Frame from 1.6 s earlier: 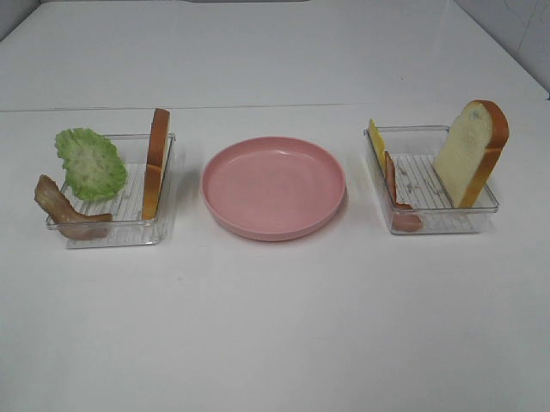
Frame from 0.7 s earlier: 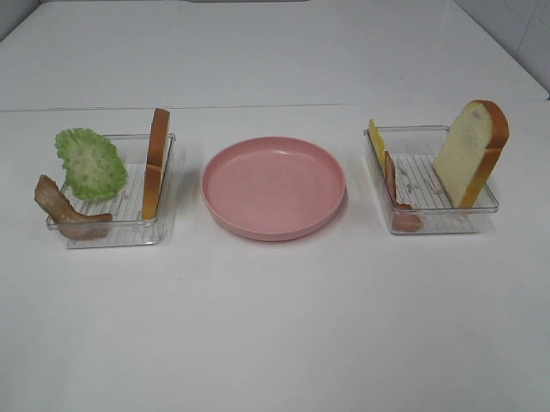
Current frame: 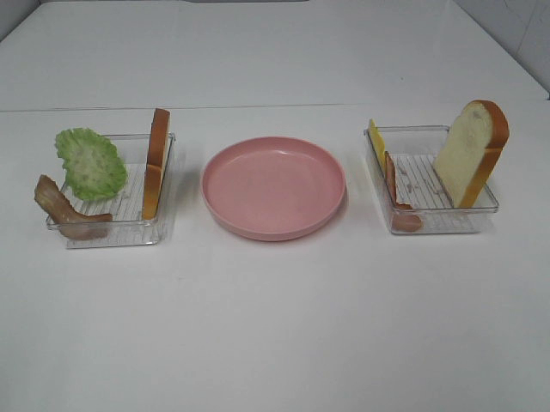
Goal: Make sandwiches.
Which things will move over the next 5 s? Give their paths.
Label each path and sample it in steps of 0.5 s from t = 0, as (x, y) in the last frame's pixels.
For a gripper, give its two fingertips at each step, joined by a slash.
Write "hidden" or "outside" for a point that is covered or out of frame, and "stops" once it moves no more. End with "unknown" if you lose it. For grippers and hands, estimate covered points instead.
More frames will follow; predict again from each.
white bread slice: (156, 164) (156, 164) (156, 164) (156, 164) (156, 164) (156, 164) (156, 164) (155, 164) (150, 166) (149, 134) (175, 87)
left gripper: outside outside outside outside (30, 82)/(83, 82) (100, 107)/(159, 112) (118, 133)/(174, 139) (132, 142)/(180, 148) (143, 137)/(162, 142) (136, 103)/(157, 110) (149, 54)/(173, 58)

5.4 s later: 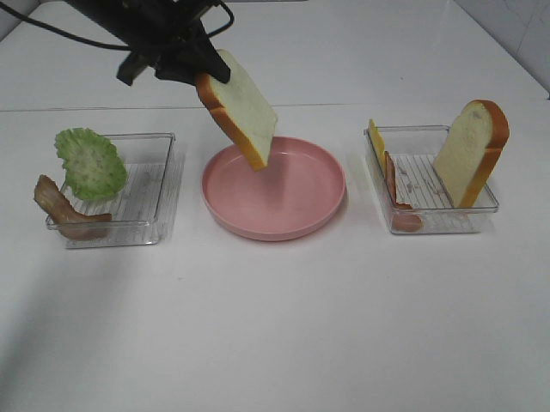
white bread slice: (237, 110) (264, 142) (281, 164) (283, 169) (280, 173) (279, 181) (277, 186) stops
left gripper: (205, 87)/(227, 82) (231, 123)/(252, 115) (247, 149)/(272, 137) (247, 157)/(284, 139) (239, 165)/(286, 143) (230, 171)/(277, 167) (205, 129)/(257, 133) (145, 95)/(200, 96) (74, 69)/(131, 64) (20, 64)/(80, 57) (17, 115)/(77, 110)

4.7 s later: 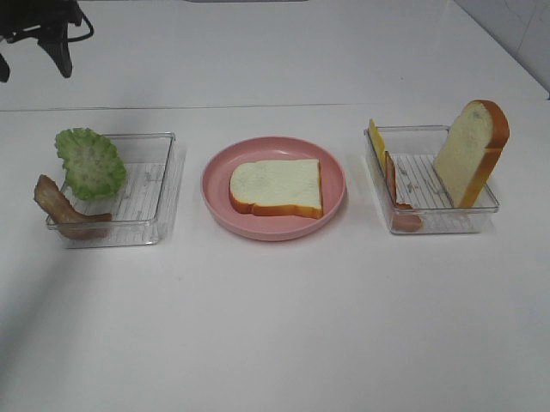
green lettuce leaf: (90, 164) (90, 164) (91, 164) (91, 165) (98, 157) (121, 128) (144, 100) (209, 94) (317, 122) (310, 157) (294, 170)
left gripper: (5, 82)/(68, 77) (28, 143)/(86, 138) (42, 150)/(86, 146) (55, 152)/(84, 150) (72, 146)/(90, 145) (102, 116)/(116, 114) (132, 86)/(141, 83) (201, 80)/(208, 76) (309, 109)/(316, 103) (303, 142)/(310, 138) (279, 152)/(294, 148)

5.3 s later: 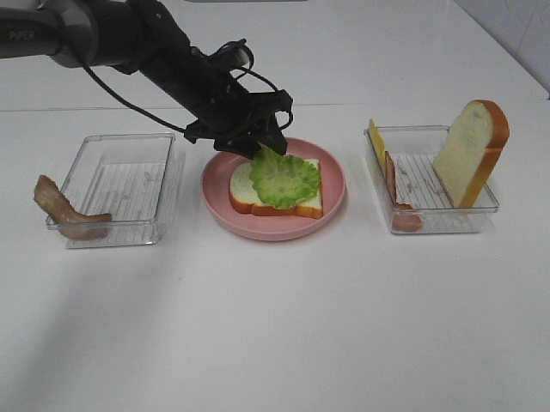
left gripper: (262, 158)/(284, 154) (191, 126)/(224, 117) (113, 98)/(155, 86) (34, 86)/(76, 72) (0, 112)/(24, 103) (0, 158)/(26, 151) (6, 182)/(56, 176) (23, 187)/(72, 181) (29, 196)/(73, 189) (36, 197)/(68, 193) (45, 196)/(61, 194)

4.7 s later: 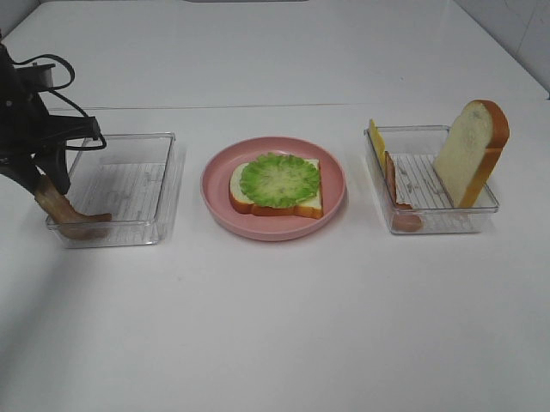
brown bacon strip: (69, 213) (71, 213) (76, 209) (124, 160) (189, 132) (248, 146) (307, 159) (305, 167) (282, 174) (267, 179) (264, 181)
left gripper: (40, 197)/(64, 193) (48, 196)/(60, 194) (60, 188)/(66, 187) (110, 140)/(117, 136) (177, 113)/(184, 107) (239, 126)/(245, 120) (301, 139)/(307, 132) (290, 152)/(296, 146) (253, 166)/(260, 160) (233, 173)/(245, 165) (221, 160)/(252, 143)

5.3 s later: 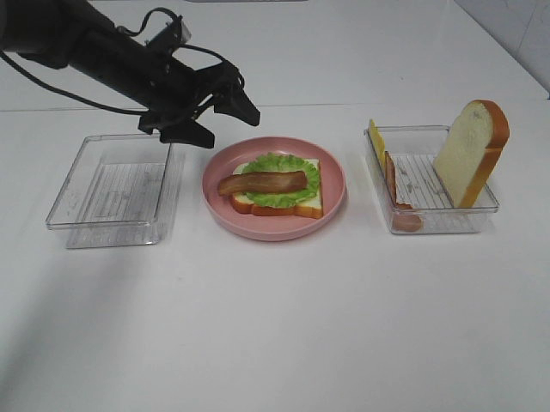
left gripper: (212, 147)/(258, 124) (143, 78)/(194, 68) (0, 21)/(22, 9) outside outside outside outside outside outside outside outside
right gripper: outside outside outside outside outside outside outside outside (506, 123)/(548, 131) (471, 115)/(529, 123) (385, 146)/(437, 144)

